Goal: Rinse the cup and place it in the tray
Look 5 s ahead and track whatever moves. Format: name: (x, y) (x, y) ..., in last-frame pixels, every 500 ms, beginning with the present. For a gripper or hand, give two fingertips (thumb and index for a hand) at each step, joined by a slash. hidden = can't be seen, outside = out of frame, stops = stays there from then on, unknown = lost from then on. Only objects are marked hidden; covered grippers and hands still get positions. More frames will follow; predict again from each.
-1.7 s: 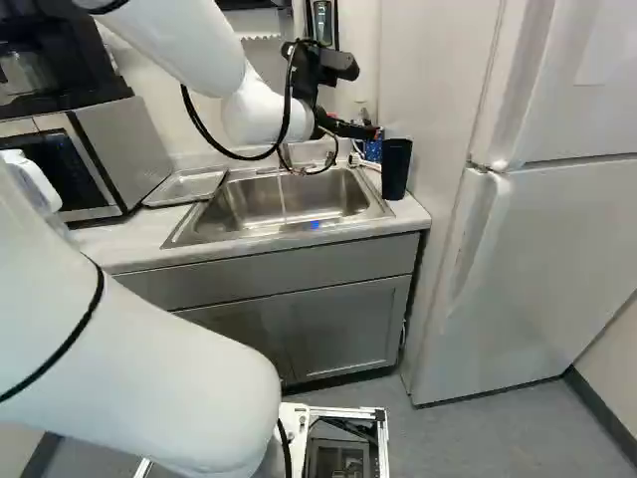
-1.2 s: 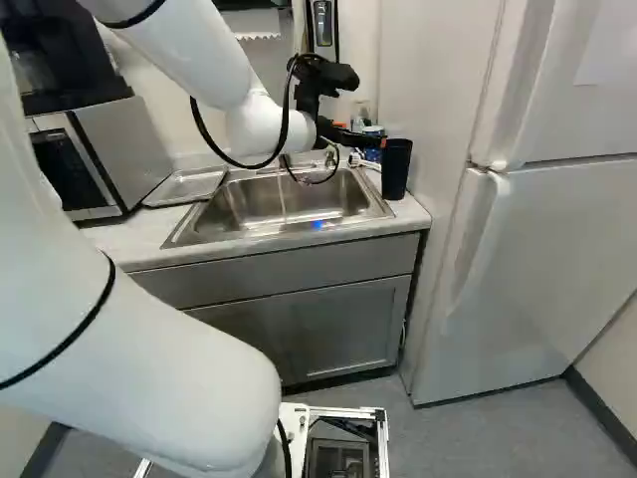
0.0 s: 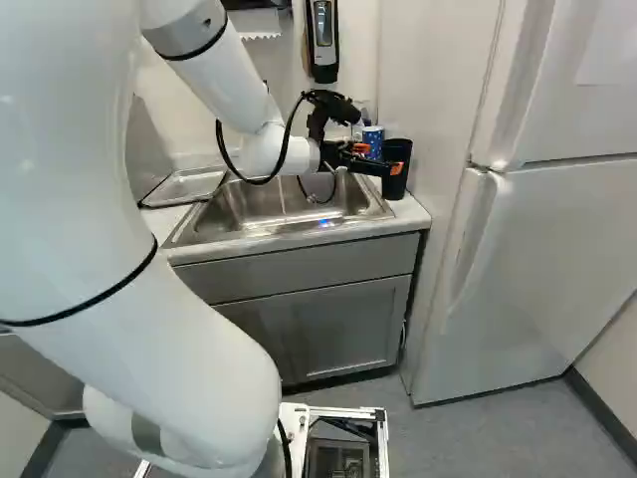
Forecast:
black plastic cup: (395, 169) (395, 169) (395, 169) (395, 169) (396, 169) (397, 163) (398, 155) (396, 142) (389, 125) (377, 113) (367, 106)
robot gripper: (401, 168)/(369, 148) (405, 177)/(379, 155) (408, 178)/(384, 157) (409, 176)/(385, 155) (409, 172)/(390, 157) (410, 165)/(392, 154) (411, 157)/(393, 147) (410, 144)/(391, 134) (403, 128)/(383, 120) (391, 115)/(370, 108) (380, 109)/(358, 102)

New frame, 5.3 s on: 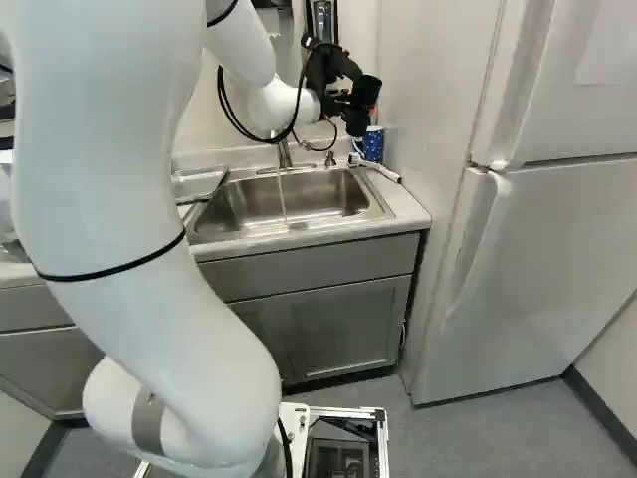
black plastic cup: (362, 105) (355, 102) (346, 100) (339, 103) (337, 109) (334, 115) (331, 121) (329, 125) (328, 130) (326, 140) (323, 148)
robot gripper: (375, 109)/(352, 102) (367, 106)/(343, 100) (359, 104)/(334, 99) (352, 106)/(326, 102) (350, 111)/(324, 108) (347, 116)/(321, 114) (344, 121)/(318, 120) (342, 125)/(316, 124) (341, 130)/(315, 129) (339, 140)/(313, 139) (336, 148)/(310, 147)

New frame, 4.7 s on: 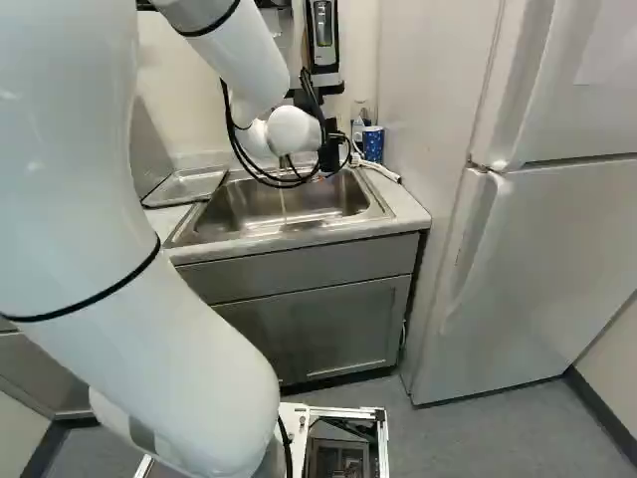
black plastic cup: (325, 143) (322, 151) (318, 159) (312, 165) (306, 168) (300, 171) (294, 172) (289, 173) (284, 173) stops
robot gripper: (338, 143)/(313, 142) (335, 151)/(309, 150) (330, 159)/(305, 158) (325, 165)/(299, 164) (319, 168)/(293, 168) (313, 171)/(287, 171) (307, 172)/(281, 172) (302, 173)/(276, 173) (297, 173)/(271, 174) stops

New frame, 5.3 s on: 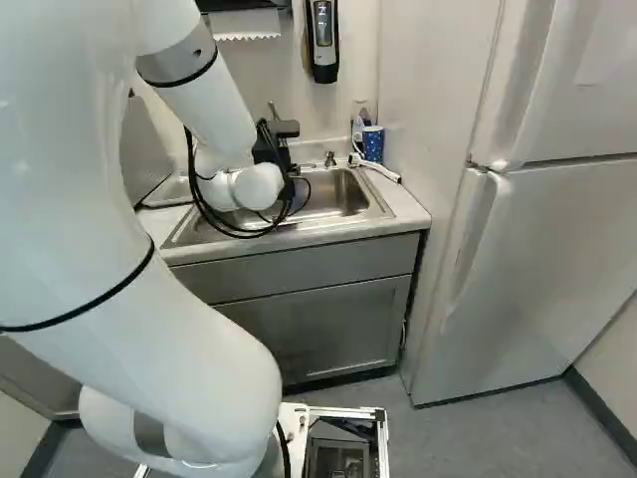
grey game controller: hidden hidden hidden hidden (624, 458) (617, 456) (624, 460) (634, 468) hidden hidden hidden
human hand: outside outside outside outside (607, 427)/(605, 461) (593, 425)/(592, 460) (608, 430)/(606, 465) (633, 448)/(625, 476) outside (635, 453)/(635, 473) outside

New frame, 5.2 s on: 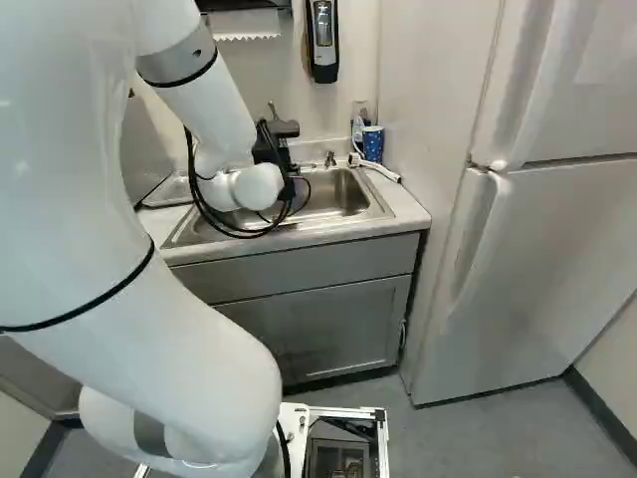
black plastic cup: (281, 173) (268, 174) (255, 173) (247, 168) (242, 160) (237, 150) (232, 140) (227, 130) stops
robot gripper: (294, 173)/(268, 174) (281, 173)/(255, 175) (268, 172)/(242, 174) (260, 167)/(234, 168) (255, 159)/(230, 161) (251, 149)/(224, 151) (246, 139)/(219, 141) (241, 129)/(214, 131) (239, 125)/(212, 127) stops

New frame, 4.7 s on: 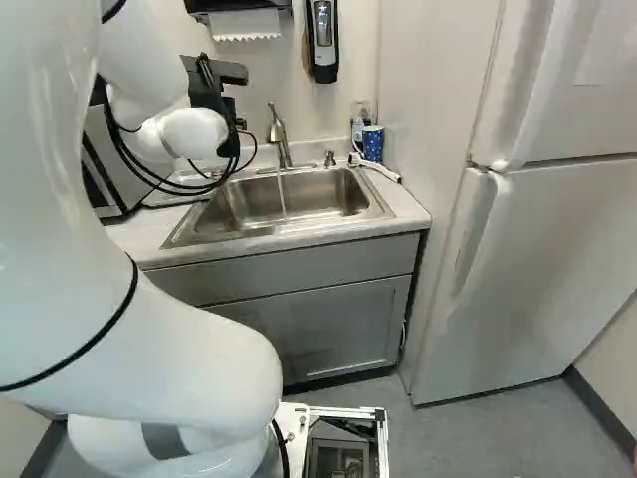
black plastic cup: (224, 126) (224, 126) (219, 127) (217, 127) (215, 127) (213, 126) (211, 125) (209, 124) stops
grey game controller: hidden hidden hidden (631, 390) (632, 376) (635, 411) hidden hidden hidden (627, 441) (619, 438)
robot gripper: (238, 127)/(211, 126) (238, 128)/(211, 126) (233, 129)/(206, 127) (231, 131)/(204, 125) (227, 134)/(203, 122) (222, 136)/(203, 117) (218, 137)/(204, 115) (213, 138)/(205, 112) (208, 138)/(207, 110) (204, 137)/(209, 110) (201, 135)/(211, 110)
human hand: outside (635, 448)/(634, 471) (635, 442)/(634, 466) (634, 391)/(625, 420) (634, 356)/(624, 384) (635, 395)/(630, 426) outside outside outside (621, 410)/(612, 445) (607, 396)/(590, 427)

